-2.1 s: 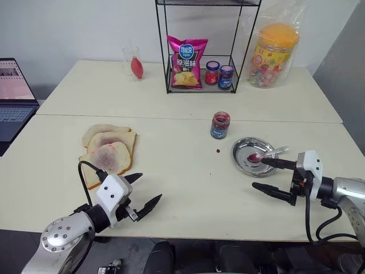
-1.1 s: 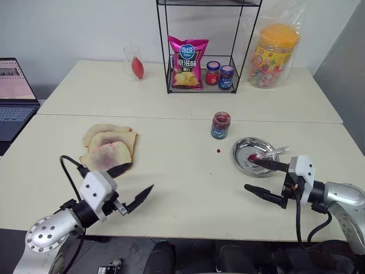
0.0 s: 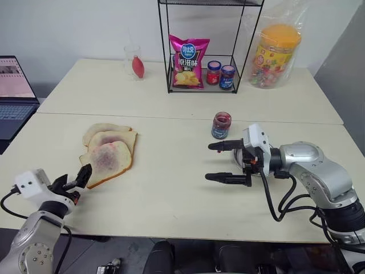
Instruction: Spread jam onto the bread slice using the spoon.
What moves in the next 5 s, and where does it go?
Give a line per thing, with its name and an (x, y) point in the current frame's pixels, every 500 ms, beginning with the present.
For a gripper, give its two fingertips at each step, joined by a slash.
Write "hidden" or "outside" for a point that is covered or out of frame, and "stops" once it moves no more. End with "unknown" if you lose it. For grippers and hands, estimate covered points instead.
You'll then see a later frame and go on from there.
bread slice: (106, 163) (107, 163) (116, 159) (132, 155) (163, 161) (175, 167) (182, 171) (182, 171) (182, 171) (180, 171) (179, 172)
left gripper: (67, 174)/(90, 164) (85, 176)/(94, 168) (101, 169)/(103, 162) (117, 157)/(119, 152) (148, 160)/(151, 155) (159, 166)/(161, 162) (156, 166)/(164, 169) (138, 156)/(153, 171) (164, 140)/(174, 162) (177, 148)/(185, 172) (191, 157)/(195, 182)
right gripper: (208, 147)/(205, 176) (208, 145)/(205, 175) (211, 145)/(209, 176) (218, 146)/(215, 176) (229, 150)/(225, 179) (233, 152)/(229, 181) (236, 154)/(232, 183) (246, 149)/(239, 175) (276, 130)/(259, 147) (275, 137)/(264, 144) (274, 143)/(270, 140)

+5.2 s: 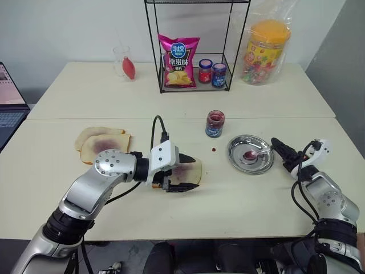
metal spoon: (261, 152) (260, 149) (262, 145) (240, 108) (227, 100) (221, 110) (220, 113) (222, 112) (225, 111) (225, 109) (224, 107)
left gripper: (196, 160)/(199, 186) (194, 161)/(198, 185) (188, 151)/(194, 174) (179, 138)/(190, 157) (175, 134)/(188, 151) (172, 137)/(185, 154) (171, 137)/(184, 154) (172, 138)/(185, 155) stops
right gripper: (274, 146)/(272, 139) (272, 139)/(271, 135) (273, 132)/(272, 127) (248, 91)/(246, 86) (229, 84)/(228, 79) (219, 97)/(218, 94) (219, 102)/(217, 98) (226, 99)/(224, 94) (231, 97)/(230, 92) (232, 94)/(231, 89) (233, 90)/(231, 85)

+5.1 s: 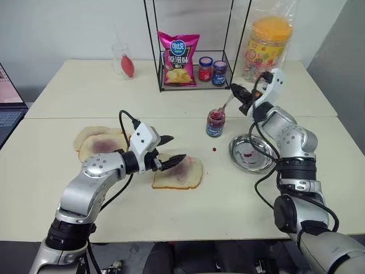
metal spoon: (224, 106) (219, 111) (219, 114) (220, 112) (222, 110) (224, 109) (226, 108) (228, 106) (223, 107) (196, 118) (171, 143)
left gripper: (174, 138)/(186, 155) (174, 137)/(187, 154) (174, 136)/(187, 154) (174, 136)/(187, 154) (174, 136)/(187, 153) (174, 136)/(186, 153) (175, 135)/(187, 152) (176, 129)/(190, 146) (171, 126)/(185, 144) (152, 145)/(165, 163) (141, 168)/(153, 187)
right gripper: (233, 90)/(231, 84) (218, 96)/(217, 92) (220, 103)/(218, 99) (225, 99)/(224, 94) (229, 96)/(228, 91) (232, 95)/(231, 90) (236, 94)/(235, 89) (241, 92)/(240, 87) (236, 92)/(235, 87) (204, 98)/(202, 93) (169, 123)/(167, 120)

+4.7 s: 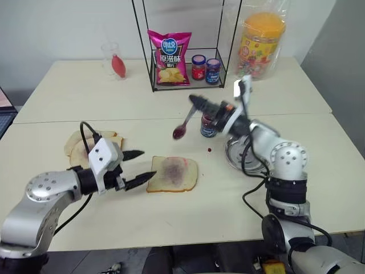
metal spoon: (185, 123) (163, 156) (159, 152) (163, 152) (162, 156) (172, 158) (182, 148) (169, 166) (191, 155) (199, 140) (250, 125)
left gripper: (144, 152)/(157, 171) (139, 178)/(150, 198) (132, 185)/(143, 206) (132, 184)/(143, 206) (131, 184)/(141, 205) (133, 183)/(144, 204) (135, 184)/(145, 205) (137, 186)/(147, 208) (142, 184)/(151, 207) (157, 171)/(165, 195) (192, 158)/(198, 183)
right gripper: (191, 100)/(189, 95) (155, 139)/(153, 136) (147, 138)/(149, 134) (155, 136)/(155, 132) (161, 137)/(160, 134) (174, 139)/(172, 136) (184, 130)/(182, 126) (170, 147)/(168, 144) (195, 139)/(193, 135) (206, 122)/(205, 117) (263, 109)/(262, 104)

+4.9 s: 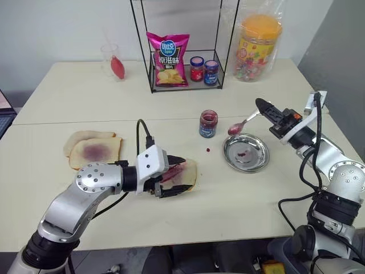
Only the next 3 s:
metal spoon: (245, 122) (273, 139) (268, 147) (270, 149) (265, 151) (263, 151) (265, 153)
left gripper: (186, 160)/(193, 186) (214, 149)/(220, 172) (218, 147)/(226, 171) (219, 147)/(227, 170) (218, 145)/(225, 168) (214, 138)/(222, 161) (140, 140)/(154, 164)
right gripper: (258, 105)/(256, 99) (286, 127)/(285, 122) (280, 136)/(278, 129) (279, 139)/(277, 131) (281, 139)/(269, 129) (297, 130)/(279, 123) (286, 122)/(269, 135)

